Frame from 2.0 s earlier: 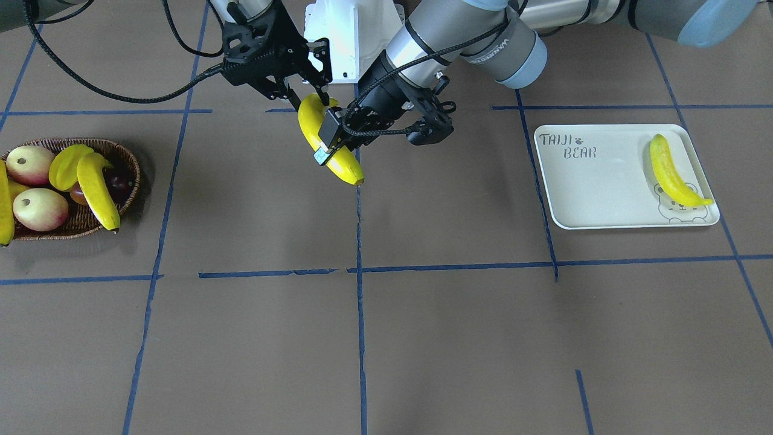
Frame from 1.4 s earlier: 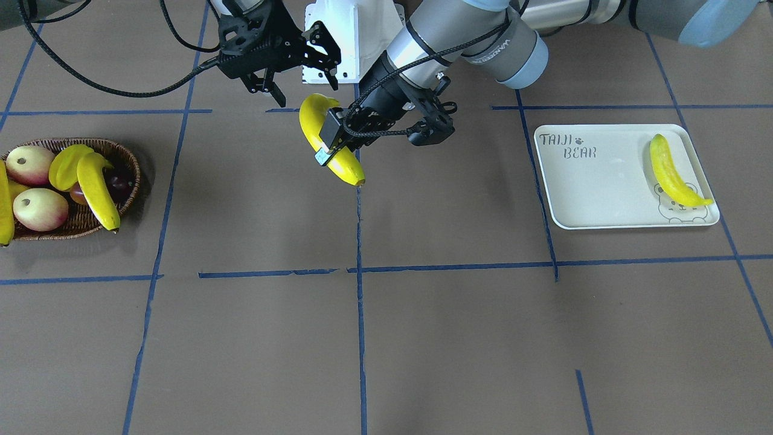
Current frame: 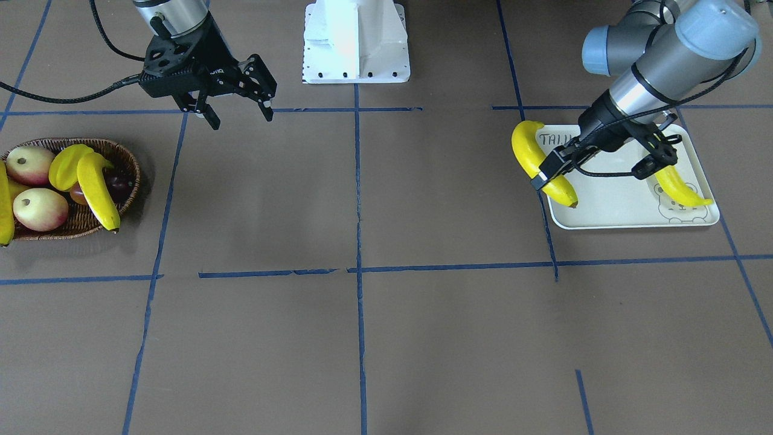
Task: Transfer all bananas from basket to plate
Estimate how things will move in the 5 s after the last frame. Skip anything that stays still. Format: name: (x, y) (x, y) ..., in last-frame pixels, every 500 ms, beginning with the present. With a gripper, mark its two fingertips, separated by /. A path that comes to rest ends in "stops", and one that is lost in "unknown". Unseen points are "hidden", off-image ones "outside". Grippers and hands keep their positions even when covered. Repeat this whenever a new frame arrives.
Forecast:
curved yellow banana: (539, 164) (592, 163) (623, 169) (650, 176) stops
robot's left gripper: (549, 182)/(537, 187) (599, 180)/(587, 184) (632, 180)/(620, 185) (657, 191)/(644, 195) (662, 194)/(648, 198) (675, 189)/(644, 199) (683, 182)/(652, 194) (680, 172)/(648, 186) stops
robot's right gripper: (269, 118)/(220, 126) (266, 119)/(219, 126) (256, 134)/(209, 137) (242, 138)/(194, 139) (234, 138)/(187, 138) (204, 142)/(154, 145) (133, 149)/(79, 157) (106, 158)/(54, 167) (105, 171)/(56, 181) (107, 174)/(60, 184) (112, 173)/(68, 182)

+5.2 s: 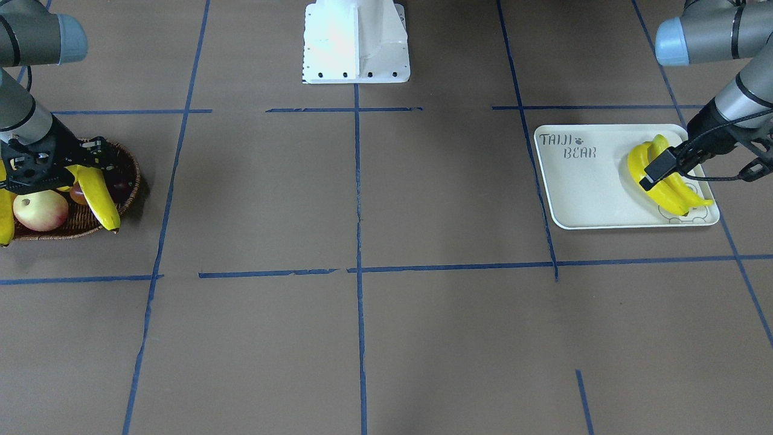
slender yellow banana: (97, 190) (98, 184) (99, 179) (132, 170) (202, 156) (272, 142) (293, 130) (311, 119) (329, 107) (338, 94) (342, 90)
robot's left gripper: (677, 174)/(644, 187) (676, 172)/(643, 185) (676, 171)/(643, 184) (667, 172)/(634, 183) (608, 177)/(575, 187) (529, 159)/(498, 159) (485, 144)/(455, 137) (426, 127)/(399, 117) (385, 113)/(357, 102) (373, 115)/(344, 104) (367, 113)/(338, 102)
robot's right gripper: (111, 173)/(70, 182) (113, 165)/(94, 170) (110, 157)/(91, 163) (134, 153)/(113, 161) (235, 138)/(216, 145) (282, 115)/(263, 124) (309, 97)/(291, 107) (328, 84)/(310, 95) (335, 79)/(316, 91) (341, 67)/(323, 79) (345, 63)/(328, 75)

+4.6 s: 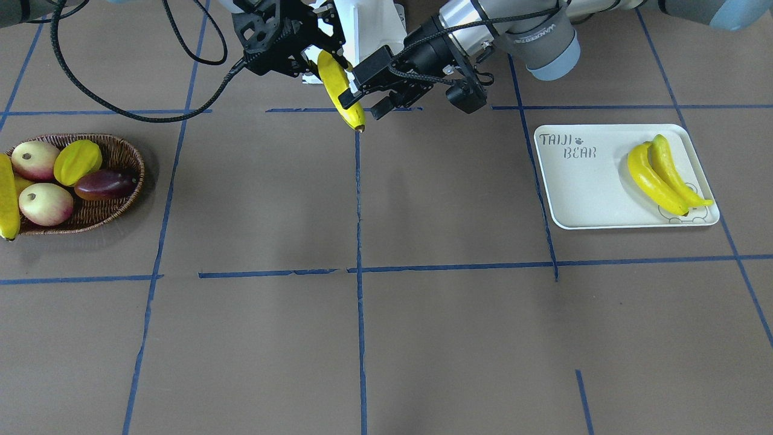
slender yellow banana: (341, 91) (343, 90) (345, 89) (348, 90) (366, 100) (462, 126) (558, 153) (608, 171) (619, 181) stops
robot's left gripper: (372, 115)/(343, 104) (365, 113)/(337, 102) (354, 111)/(336, 104) (351, 111)/(340, 107) (373, 126)/(362, 123) (487, 169)/(477, 172) (588, 181)/(578, 186) (630, 193)/(619, 198) (642, 198)/(629, 205) (652, 193)/(623, 207) (638, 185)/(607, 198)
robot's right gripper: (343, 65)/(325, 77) (346, 63)/(328, 75) (346, 63)/(329, 75) (353, 52)/(316, 78) (343, 45)/(302, 75) (289, 71)/(247, 94) (235, 104)/(191, 119) (224, 111)/(179, 124) (222, 111)/(178, 124) (208, 115)/(163, 127) (128, 137)/(79, 149)

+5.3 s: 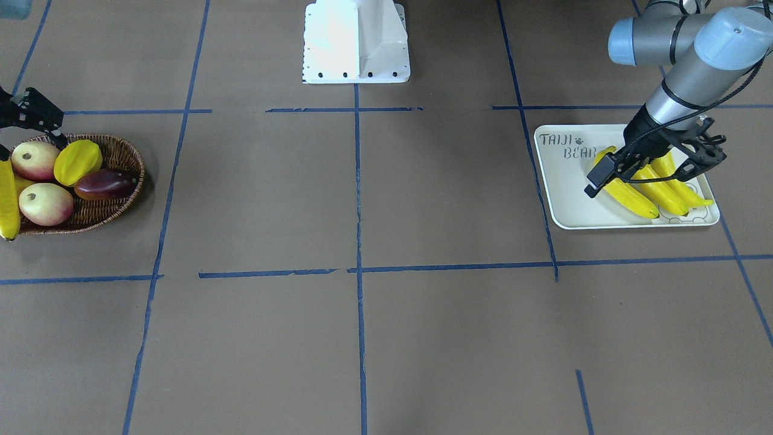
long yellow banana: (6, 197) (6, 197) (6, 197) (6, 197) (6, 197) (4, 194) (3, 191) (1, 189) (104, 173) (206, 150) (289, 117)
robot's left gripper: (620, 181)/(590, 194) (602, 181)/(572, 194) (597, 181)/(566, 194) (596, 181)/(566, 195) (595, 181)/(564, 195) (594, 181)/(564, 194) (593, 182)/(562, 194) (592, 181)/(562, 194) (572, 182)/(542, 194) (482, 162)/(452, 172) (433, 141)/(403, 142)
robot's right gripper: (65, 145)/(12, 158) (23, 161)/outside (12, 171)/outside (13, 173)/outside (20, 172)/outside (16, 174)/outside (12, 170)/outside outside (89, 148)/(66, 159) (222, 115)/(201, 126) (296, 85)/(275, 97)

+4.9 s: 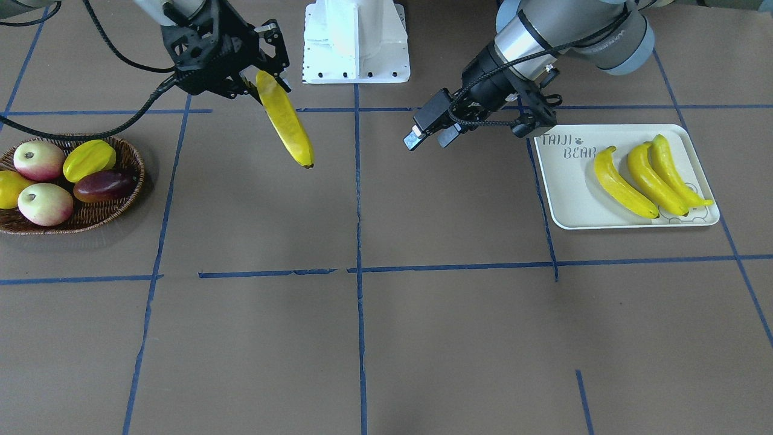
long yellow banana: (285, 118) (313, 111) (340, 103) (355, 99) (354, 100) (363, 108) (419, 129) (484, 148) (535, 160) (586, 173) (587, 185)
robot's left gripper: (439, 144)/(408, 145) (394, 128)/(364, 126) (376, 125)/(347, 122) (370, 123)/(344, 121) (361, 126)/(348, 126) (365, 130)/(354, 130) (420, 151)/(408, 153) (513, 179)/(502, 184) (571, 188)/(561, 194) (597, 193)/(587, 200) (615, 191)/(589, 207)
robot's right gripper: (287, 88)/(267, 100) (337, 76)/(318, 88) (354, 73)/(335, 86) (355, 71)/(336, 84) (357, 68)/(333, 84) (360, 52)/(316, 83) (340, 53)/(296, 83) (302, 76)/(257, 100) (270, 93)/(224, 112) (263, 97)/(217, 115) (262, 97)/(216, 115)

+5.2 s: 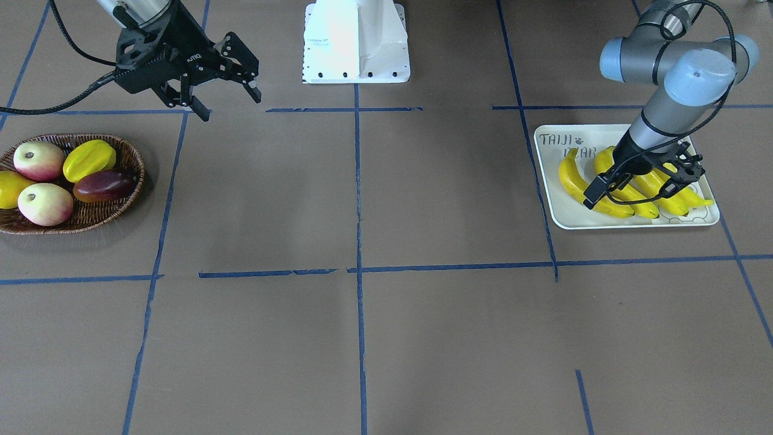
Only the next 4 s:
robot's left gripper: (616, 189)/(588, 206) (662, 187)/(628, 200) outside/(725, 181) outside outside outside outside outside outside
robot's right gripper: (257, 100)/(210, 117) (194, 125)/(140, 138) (43, 163)/outside outside outside outside outside stops

